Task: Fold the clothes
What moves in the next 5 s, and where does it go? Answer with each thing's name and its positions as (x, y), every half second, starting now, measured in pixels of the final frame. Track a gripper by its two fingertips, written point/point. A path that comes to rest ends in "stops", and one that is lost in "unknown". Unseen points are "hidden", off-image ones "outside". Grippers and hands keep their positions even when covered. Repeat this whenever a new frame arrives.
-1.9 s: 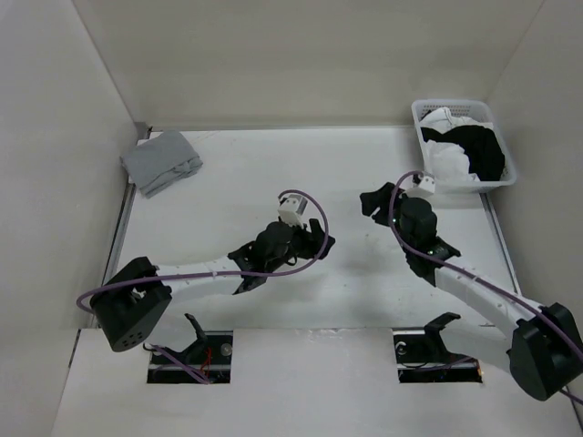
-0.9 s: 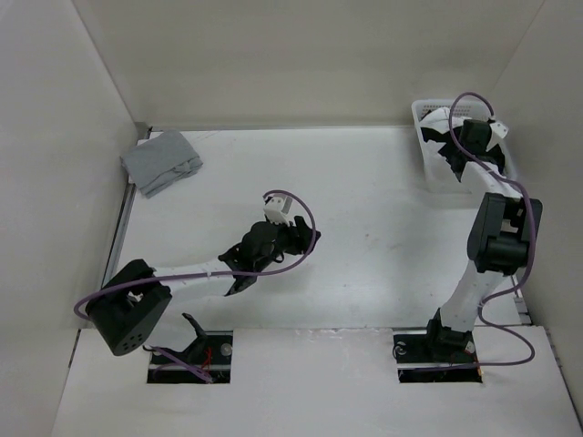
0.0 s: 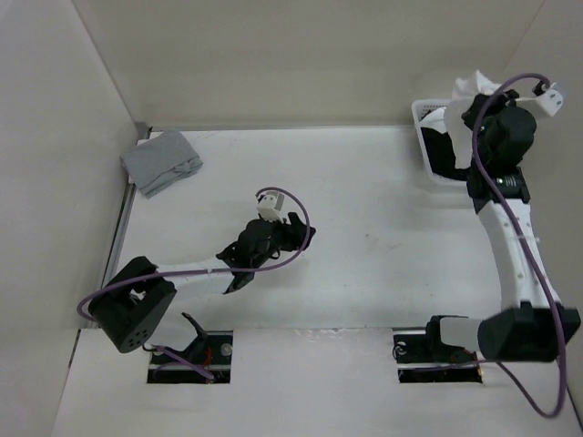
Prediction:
white tank top: (466, 115) (365, 209) (334, 238) (334, 238) (316, 238) (288, 238) (264, 238) (264, 238) (264, 238) (266, 234) (265, 241)
robot's left gripper: (296, 226)/(314, 228) (255, 204)/(271, 200) (274, 241)/(286, 241) (289, 244)/(304, 246) (288, 238)/(291, 237) (244, 223)/(255, 219) (214, 236)/(224, 229) (214, 244)/(222, 236) (222, 240)/(231, 230) (225, 233)/(230, 228) (220, 199)/(222, 198)
robot's right gripper: (480, 94)/(480, 94) (359, 158)/(370, 161) (358, 233)/(365, 235) (373, 241)/(387, 248) (377, 241)/(390, 248) (342, 260)/(359, 264) (287, 282)/(302, 284) (285, 295)/(285, 295) (310, 274)/(317, 276) (282, 289)/(285, 290) (291, 262)/(291, 262)

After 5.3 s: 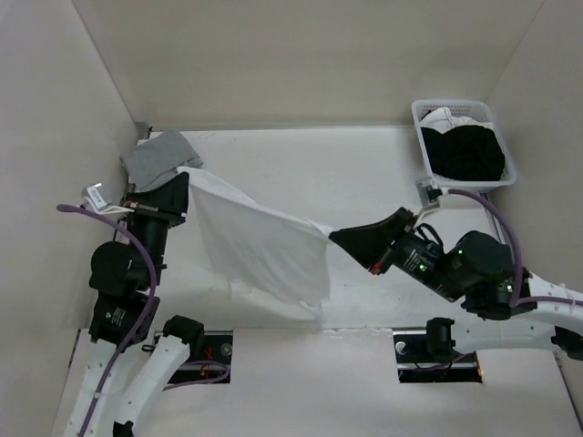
white tank top: (264, 248) (271, 209) (279, 169) (313, 206) (322, 210) (322, 210) (322, 210) (319, 212) (308, 220) (301, 221) (298, 219)
robot's left gripper: (184, 172)/(186, 171) (217, 153)/(219, 152) (209, 114)/(211, 112) (219, 242)/(226, 237) (244, 238)/(252, 234) (256, 217)/(263, 213) (260, 216)/(268, 212) (264, 217)/(267, 216) (245, 228)/(248, 226) (235, 256)/(237, 255) (233, 258)/(236, 256)
robot's right gripper: (330, 229)/(330, 229) (330, 151)/(330, 151) (342, 105)/(342, 105) (339, 256)/(341, 257) (352, 248)/(353, 248) (351, 254)/(354, 255) (349, 255)/(355, 257) (348, 255)/(356, 257) (350, 257)/(363, 262) (345, 259)/(353, 262) (352, 216)/(363, 221)

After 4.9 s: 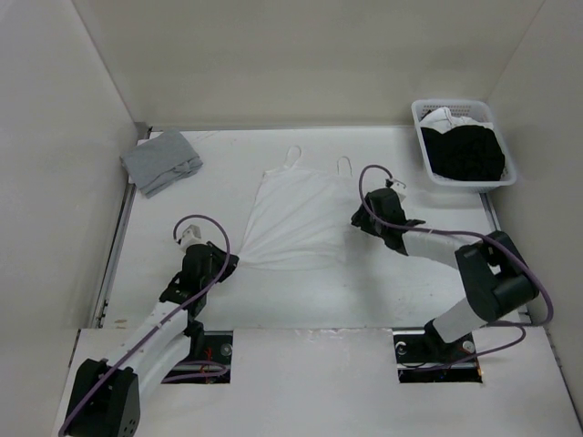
white tank top: (298, 218) (296, 221) (295, 224) (293, 228) (292, 231) (290, 213) (287, 188) (282, 232) (282, 229) (282, 219) (281, 212)
robot's left gripper: (233, 258)/(236, 256) (229, 260)/(231, 259) (229, 260)/(231, 259) (209, 187)/(210, 186) (216, 161)/(217, 159) (189, 80)/(191, 78) (219, 208)/(220, 206) (227, 258)/(228, 256) (216, 231)/(217, 229) (227, 181)/(229, 179) (223, 187)/(228, 180)
robot's right gripper: (353, 217)/(365, 223) (342, 256)/(348, 258) (341, 261)/(341, 261) (379, 214)/(379, 214) (365, 174)/(365, 174) (372, 82)/(372, 82) (348, 210)/(348, 210) (339, 296)/(339, 296) (341, 243)/(341, 243) (342, 191)/(342, 191) (336, 182)/(344, 187)

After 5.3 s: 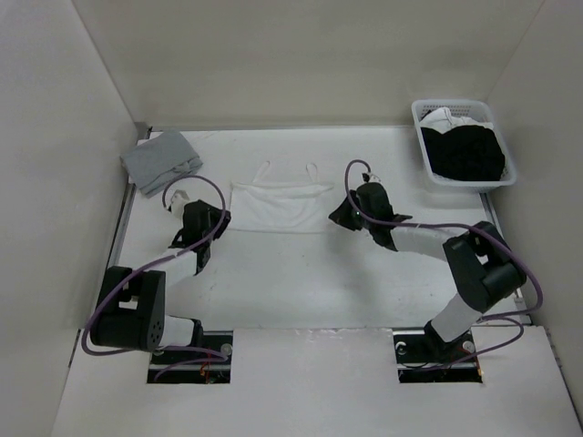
white tank top: (281, 208) (281, 208) (281, 208) (281, 230) (282, 254) (292, 269) (293, 240) (294, 238) (297, 246) stops
robot's left gripper: (223, 217)/(227, 211) (225, 230)/(229, 225) (225, 228)/(227, 225) (224, 224)/(226, 222) (209, 223)/(211, 222) (221, 239)/(223, 237) (231, 204)/(233, 203) (229, 223)/(230, 222) (228, 263)/(230, 260) (244, 244)/(248, 241) (238, 235)/(242, 231)
robot's right gripper: (331, 215)/(332, 215) (332, 226)/(339, 230) (333, 228)/(339, 231) (339, 229)/(339, 229) (357, 251)/(357, 251) (357, 241)/(357, 241) (350, 206)/(350, 206) (356, 221)/(356, 221) (354, 255)/(356, 256) (351, 242)/(351, 242) (346, 254)/(346, 254)

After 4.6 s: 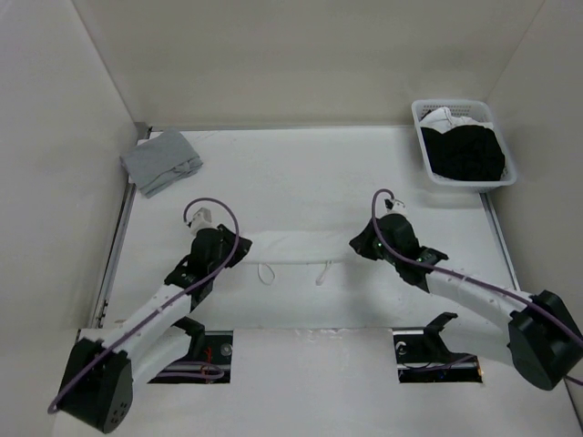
white tank top: (298, 248) (295, 245) (289, 248) (290, 248) (313, 251) (313, 249) (307, 247) (305, 245) (303, 243) stops
robot's left gripper: (244, 244)/(249, 241) (238, 234)/(242, 231) (238, 224)/(242, 220) (239, 229)/(244, 225) (250, 233)/(255, 230) (253, 231)/(258, 228) (248, 231)/(253, 228) (264, 234)/(271, 231) (279, 239)/(284, 237) (277, 237)/(283, 236) (269, 234)/(272, 233)
robot's right gripper: (351, 242)/(351, 242) (346, 254)/(346, 254) (339, 251)/(351, 256) (335, 252)/(337, 253) (361, 251)/(361, 251) (332, 229)/(332, 229) (283, 229)/(297, 233) (304, 223)/(304, 223) (321, 226)/(326, 227) (328, 230)/(336, 232) (332, 234)/(332, 234)

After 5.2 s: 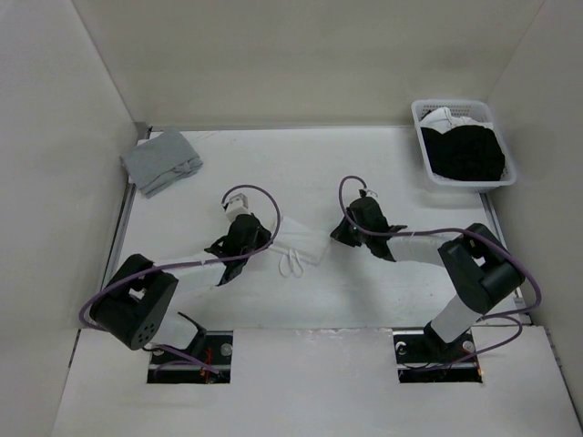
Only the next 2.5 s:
robot's left gripper: (268, 233)/(270, 232) (269, 239)/(273, 237) (289, 222)/(293, 221) (280, 213)/(283, 211) (270, 218)/(280, 213) (223, 225)/(239, 215)
robot's right gripper: (333, 234)/(333, 234) (330, 231)/(337, 234) (315, 245)/(315, 245) (316, 257)/(316, 257) (313, 252)/(318, 253) (334, 210)/(351, 214)

